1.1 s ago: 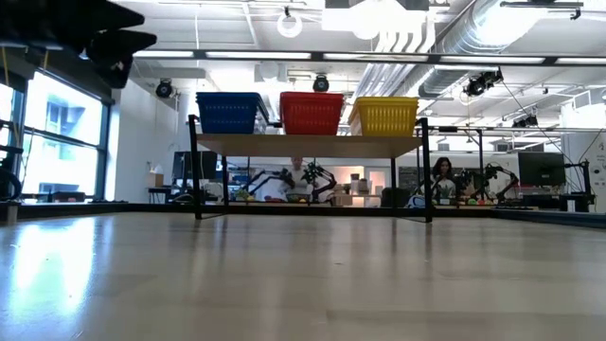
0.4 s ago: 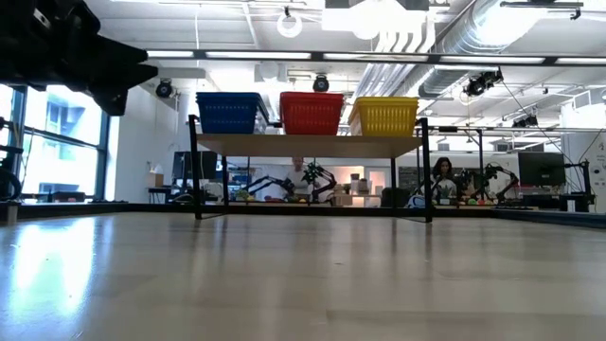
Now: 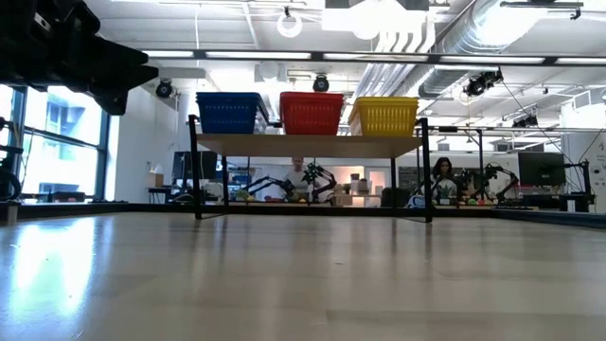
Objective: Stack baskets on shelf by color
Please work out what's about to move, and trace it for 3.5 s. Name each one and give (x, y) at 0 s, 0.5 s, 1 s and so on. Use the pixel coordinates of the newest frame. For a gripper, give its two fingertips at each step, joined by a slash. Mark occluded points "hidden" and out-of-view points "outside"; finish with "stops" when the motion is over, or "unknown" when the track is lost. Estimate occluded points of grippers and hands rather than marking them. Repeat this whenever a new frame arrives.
robot's right gripper: outside outside (464, 44)/(461, 53) (466, 90)/(464, 97) (464, 100)/(463, 106) stops

